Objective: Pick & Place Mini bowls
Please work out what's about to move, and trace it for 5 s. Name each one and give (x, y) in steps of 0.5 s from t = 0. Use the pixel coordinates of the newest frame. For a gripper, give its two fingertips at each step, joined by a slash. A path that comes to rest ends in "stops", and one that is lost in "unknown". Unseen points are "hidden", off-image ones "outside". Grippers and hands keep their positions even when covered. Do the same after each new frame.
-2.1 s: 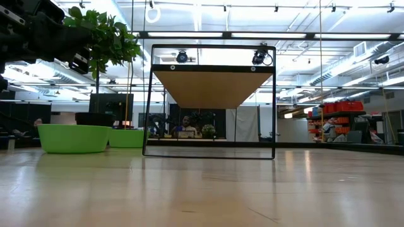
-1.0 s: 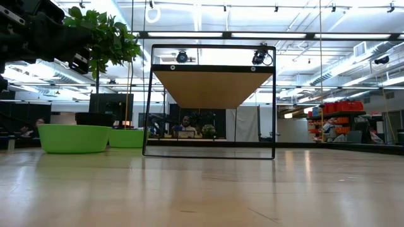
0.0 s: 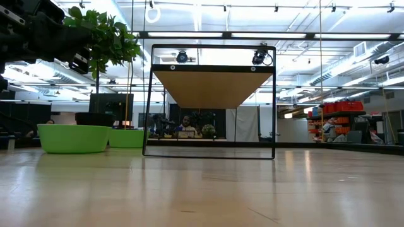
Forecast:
robot's left gripper: (97, 49)/(94, 47) (97, 49)/(94, 47) (97, 49)/(94, 47) (97, 49)/(94, 47) (97, 49)/(94, 47) (97, 49)/(94, 47) (99, 49)/(96, 48) (98, 37)/(95, 35) outside outside outside

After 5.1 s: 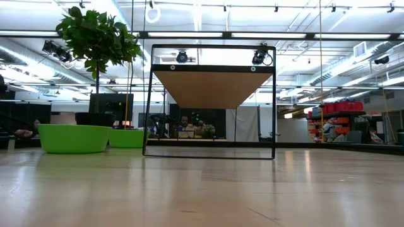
robot's left gripper: outside outside outside outside outside outside outside (153, 13)/(153, 13) (141, 37)/(141, 36) (130, 61)/(130, 61) (126, 79)/(125, 79)

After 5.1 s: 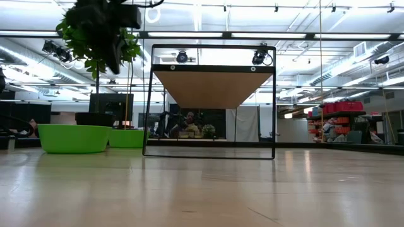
robot's left gripper: (125, 84)/(125, 84) (124, 102)/(124, 102) (121, 114)/(120, 114) (127, 113)/(124, 115) (129, 120)/(127, 123) (120, 137)/(117, 141) (125, 133)/(122, 137) (129, 132)/(125, 135) (128, 139)/(124, 142) (127, 140)/(124, 143) (126, 141)/(125, 142)

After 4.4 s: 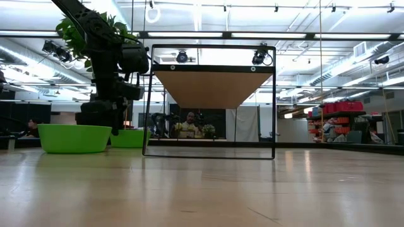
green mini bowl: (130, 139) (127, 138) (124, 138) (132, 118) (136, 89) (151, 59) (173, 35) (189, 40) (205, 44) (213, 53) (210, 61)
robot's left gripper: (127, 140)/(124, 143) (126, 141)/(125, 142) (122, 142)/(122, 142) (133, 124)/(133, 124) (136, 92)/(136, 92) (148, 60)/(148, 60) (165, 37)/(165, 37) (186, 27)/(186, 27) (199, 41)/(199, 41) (196, 58)/(196, 58) (197, 68)/(197, 68)

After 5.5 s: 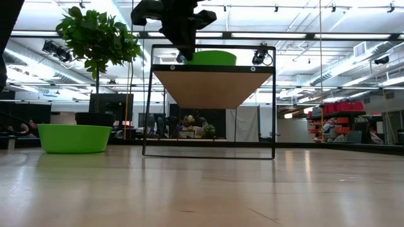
robot's left gripper: (197, 69)/(196, 69) (197, 69)/(193, 70) (196, 63)/(192, 64) (187, 52)/(175, 54) (150, 46)/(138, 42) (145, 43)/(131, 35) (120, 64)/(103, 57) (88, 91)/(69, 84) (87, 102)/(70, 96) (92, 120)/(82, 116) (89, 135)/(80, 134)

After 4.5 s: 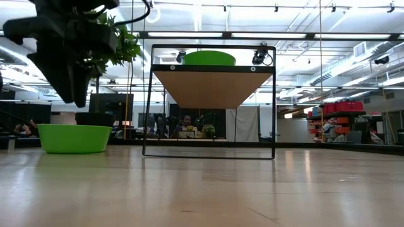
green mini bowl: (74, 139) (75, 139) (76, 139) (76, 139) (76, 139) (77, 139) (77, 139) (81, 136) (88, 129) (126, 90) (165, 51)
robot's left gripper: (92, 120)/(82, 116) (89, 135)/(80, 134) (88, 143)/(81, 142) (87, 142)/(81, 140) (83, 150)/(78, 149) (82, 149)/(78, 148) (88, 143)/(84, 142) (85, 142)/(85, 142) (89, 127)/(88, 127) (121, 66)/(121, 66) (162, 26)/(162, 26)

